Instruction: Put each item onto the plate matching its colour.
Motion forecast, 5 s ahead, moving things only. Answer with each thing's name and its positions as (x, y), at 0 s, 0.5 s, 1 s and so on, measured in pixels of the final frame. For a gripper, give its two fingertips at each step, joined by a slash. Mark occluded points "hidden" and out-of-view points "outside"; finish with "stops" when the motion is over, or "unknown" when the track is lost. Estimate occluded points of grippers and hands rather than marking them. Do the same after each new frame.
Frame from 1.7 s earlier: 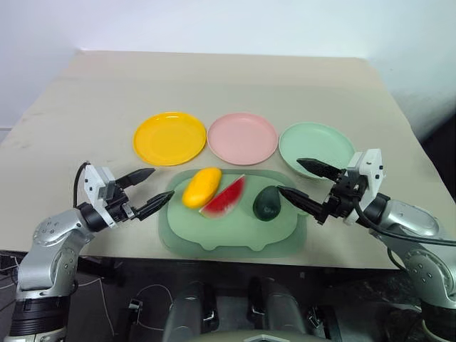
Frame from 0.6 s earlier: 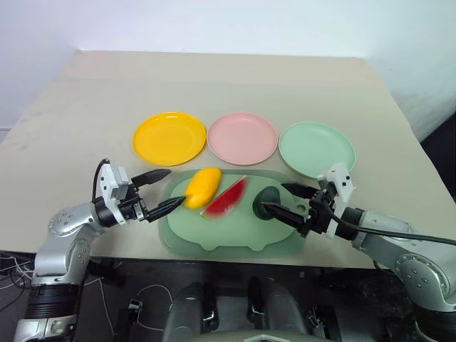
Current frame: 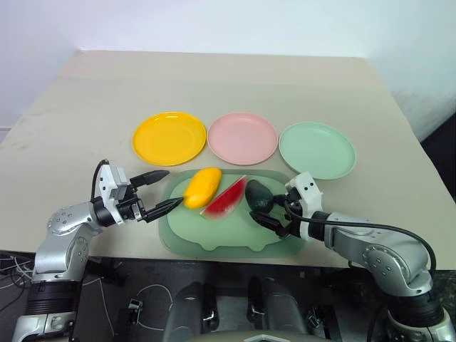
dark green avocado: (259, 197) (275, 177) (291, 157) (305, 148) (313, 152) (315, 152) (315, 151) (314, 151) (314, 151) hidden hidden
red watermelon slice: (226, 199) (225, 199) (224, 198) (223, 198) (223, 198) (223, 198) (223, 198) (223, 198) (224, 199) (230, 189) (238, 171)
left gripper: (170, 172)/(184, 198) (167, 170)/(182, 196) (164, 169)/(180, 195) (162, 169)/(179, 195) (161, 170)/(178, 195) (164, 169)/(181, 193) (171, 167)/(187, 192) (175, 164)/(191, 189) (176, 164)/(192, 189) (174, 165)/(190, 190) (170, 167)/(187, 191)
right gripper: (267, 197)/(249, 213) (282, 175)/(263, 190) (297, 154)/(276, 166) (311, 142)/(290, 154) (322, 137)/(299, 148) (298, 144)/(273, 154) (247, 171)/(227, 181) (235, 179)/(215, 189) (232, 188)/(212, 202) (236, 181)/(218, 195) (244, 164)/(228, 177)

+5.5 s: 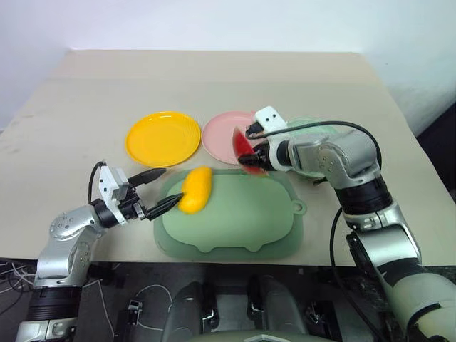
dark green avocado: hidden (304, 148) hidden (304, 148) (308, 149) (311, 149) (314, 150) stops
red watermelon slice: (247, 152) (239, 128) (233, 133) (235, 133) (239, 133) (243, 133) (246, 133) stops
yellow mango: (195, 190) (190, 191) (190, 191) (192, 191) (195, 190) (199, 189) (203, 188) (194, 170) (174, 138) (161, 119) (163, 124)
left gripper: (167, 170)/(184, 193) (165, 169)/(184, 193) (165, 167)/(185, 192) (165, 168)/(185, 192) (172, 169)/(191, 192) (186, 169)/(204, 190) (200, 169)/(217, 188) (192, 156)/(209, 174) (169, 131)/(188, 143) (152, 117)/(172, 128) (149, 130)/(169, 145)
right gripper: (252, 148)/(238, 160) (245, 125)/(229, 133) (241, 123)/(221, 134) (253, 123)/(231, 139) (265, 140)/(244, 159) (265, 151)/(244, 173) (264, 161)/(244, 187) (266, 162)/(246, 189) (267, 164)/(247, 190) stops

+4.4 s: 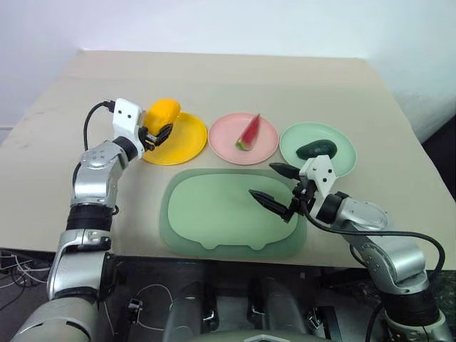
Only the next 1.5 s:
yellow mango: (161, 118) (163, 123) (165, 128) (166, 133)
left gripper: (153, 114)/(172, 124) (149, 127)/(169, 142) (146, 141)/(166, 160) (142, 152)/(164, 174)

